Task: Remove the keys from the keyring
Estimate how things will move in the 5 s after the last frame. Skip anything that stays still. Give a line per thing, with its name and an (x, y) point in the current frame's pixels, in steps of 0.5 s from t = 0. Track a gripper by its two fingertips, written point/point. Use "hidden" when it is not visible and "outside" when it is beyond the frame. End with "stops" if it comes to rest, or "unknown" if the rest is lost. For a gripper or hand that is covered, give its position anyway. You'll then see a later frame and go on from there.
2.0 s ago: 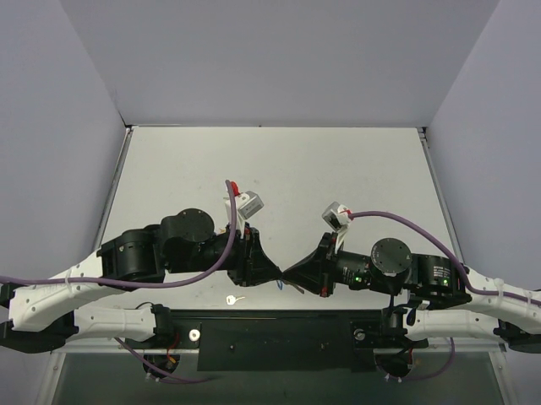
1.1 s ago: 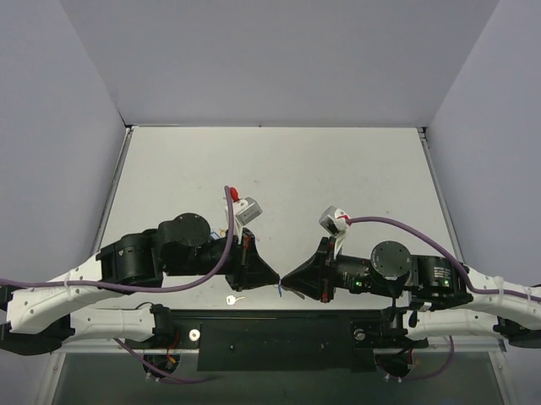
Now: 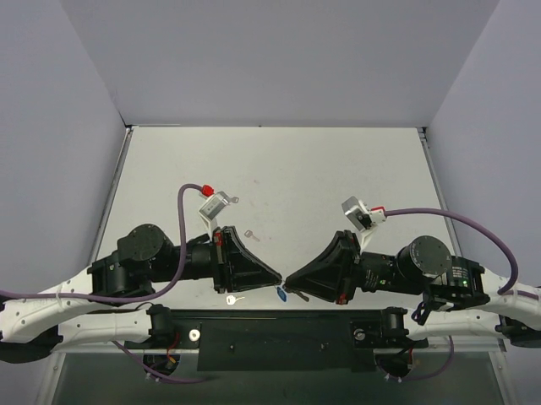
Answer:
blue key tag with ring: (281, 293) (274, 280) (280, 268) (284, 258) (283, 256) (288, 263) (287, 284) (284, 303) (284, 306) stops
silver key: (299, 294) (293, 284) (295, 271) (298, 263) (298, 262) (306, 270) (307, 286) (306, 301) stops
robot's left gripper: (281, 276)/(281, 276) (276, 263)/(276, 263) (278, 250)/(278, 250) (281, 243)/(281, 243) (278, 243)/(280, 243) (250, 243)/(257, 249) (270, 267)/(276, 283) (273, 273)/(277, 287) (279, 281)/(280, 294) (282, 285)/(282, 295) (286, 285)/(286, 294)
robot's right gripper: (284, 282)/(284, 280) (281, 271)/(282, 269) (285, 255)/(286, 253) (288, 245)/(289, 243) (290, 244)/(291, 243) (294, 254)/(295, 252) (292, 289)/(292, 287) (288, 294)/(288, 292) stops

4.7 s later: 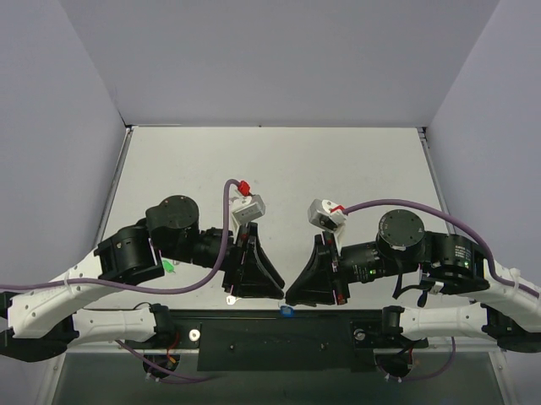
blue key tag with ring: (287, 309) (285, 306) (285, 304) (284, 303) (285, 303) (282, 308) (282, 298) (282, 288) (283, 282) stops
silver key: (305, 302) (305, 300) (305, 299) (304, 299) (303, 298) (304, 297) (304, 290) (304, 282) stops
robot's left gripper: (284, 284)/(284, 294) (287, 286)/(288, 292) (286, 282)/(288, 294) (285, 281)/(285, 294) (286, 289)/(286, 295) (285, 294)/(285, 294) (283, 286)/(283, 286) (284, 271)/(284, 271) (283, 264)/(283, 264) (282, 263)/(282, 264) (268, 262)/(271, 274)
robot's right gripper: (286, 296)/(286, 293) (286, 295)/(286, 292) (290, 293)/(290, 290) (288, 292)/(288, 290) (285, 289)/(285, 287) (286, 289)/(286, 286) (284, 281)/(284, 279) (288, 268)/(289, 266) (286, 264)/(286, 262) (286, 262)/(286, 260) (290, 272)/(290, 270)

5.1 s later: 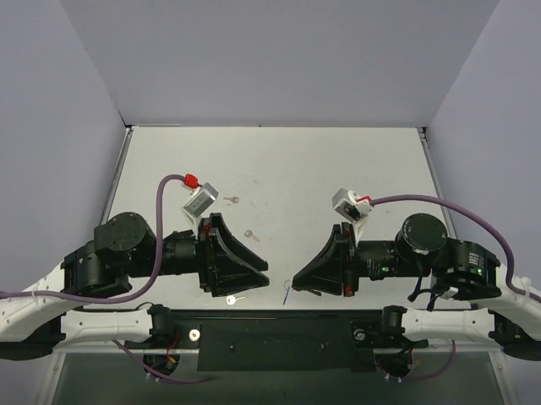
blue key tag with ring: (287, 294) (300, 310) (292, 312) (292, 311) (292, 311) (293, 309) (289, 293) (287, 289) (287, 289) (285, 292) (302, 276)
silver key: (310, 290) (323, 306) (315, 305) (314, 305) (314, 305) (316, 300) (309, 290) (308, 287) (307, 287) (305, 290) (319, 278)
robot's left gripper: (269, 265)/(271, 279) (287, 289)/(289, 302) (289, 294)/(290, 306) (290, 298)/(291, 306) (294, 304)/(294, 304) (296, 299)/(296, 299) (289, 283)/(289, 283) (287, 278)/(287, 278) (284, 273)/(286, 279) (278, 270)/(284, 285) (275, 259)/(290, 274)
robot's right gripper: (293, 280)/(293, 278) (302, 299)/(302, 297) (295, 301)/(295, 298) (295, 300)/(294, 297) (294, 300)/(294, 297) (296, 295)/(296, 292) (292, 281)/(292, 278) (290, 277)/(291, 274) (290, 277)/(290, 274) (288, 280)/(289, 277) (305, 268)/(306, 267)

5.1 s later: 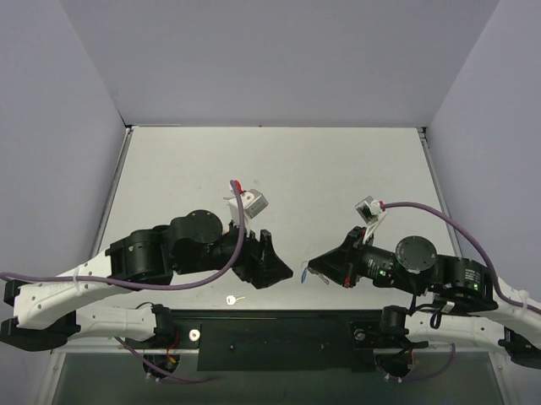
blue key tag with ring: (304, 273) (307, 268) (326, 262) (325, 275) (308, 300) (300, 305) (300, 305) (301, 307) (302, 303) (305, 292) (305, 282)
silver key: (321, 276) (321, 274) (340, 271) (343, 280) (331, 299) (323, 302) (322, 302) (321, 301) (322, 296) (323, 286) (321, 281)
robot's left gripper: (274, 258)/(292, 272) (265, 250)/(285, 261) (261, 250)/(281, 261) (272, 259)/(285, 278) (291, 278)/(294, 295) (296, 284)/(297, 297) (300, 288)/(300, 298) (303, 293)/(303, 298) (305, 292)/(305, 292) (306, 279)/(306, 279) (303, 268)/(303, 268)
robot's right gripper: (308, 262)/(309, 261) (318, 259)/(320, 259) (337, 248)/(339, 249) (329, 269)/(331, 268) (310, 293)/(311, 291) (304, 294)/(304, 292) (302, 293)/(303, 291) (302, 292)/(303, 290) (304, 288)/(304, 286) (306, 276)/(307, 274) (307, 268)/(308, 266)

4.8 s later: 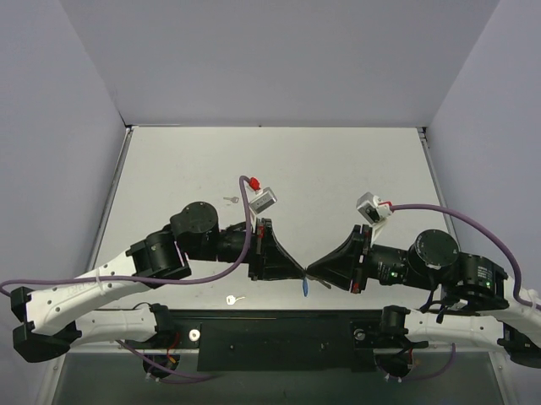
blue key tag with ring: (305, 285) (305, 278) (295, 266) (272, 258) hidden hidden (191, 246) (187, 245) (187, 245) hidden (216, 246)
silver key: (321, 282) (320, 279) (320, 273) (322, 267) (315, 259) (286, 245) (247, 228) (249, 228) hidden (291, 212) (291, 212)
robot's left gripper: (304, 272)/(304, 272) (302, 264)/(302, 264) (295, 251)/(295, 251) (270, 247)/(270, 247) (232, 243)/(232, 243) (201, 242)/(201, 242) (187, 244)/(187, 244) (181, 242)/(181, 242) (182, 242)/(182, 242) (187, 243)/(187, 243) (206, 235)/(206, 235)
robot's right gripper: (306, 269)/(306, 267) (306, 264)/(307, 263) (305, 260)/(306, 259) (315, 253)/(317, 253) (314, 248)/(317, 248) (281, 239)/(283, 239) (242, 221)/(244, 221) (226, 218)/(239, 216) (227, 223)/(250, 218) (278, 237)/(304, 230) (324, 253)/(357, 245)

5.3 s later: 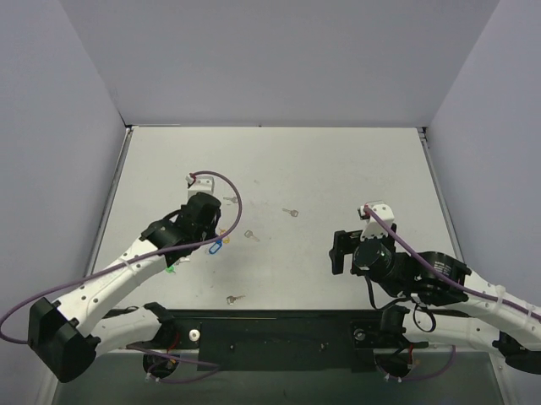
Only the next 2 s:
blue key tag with ring: (217, 240) (221, 225) (228, 224) (231, 228) (231, 228)
robot's left gripper: (206, 226)/(206, 226) (212, 218)/(212, 218) (211, 208)/(234, 208) (193, 212)/(219, 213) (182, 232)/(207, 234)
robot's right gripper: (331, 253)/(364, 247) (334, 257)/(366, 252) (335, 257)/(367, 253) (345, 249)/(379, 251) (349, 236)/(385, 240)

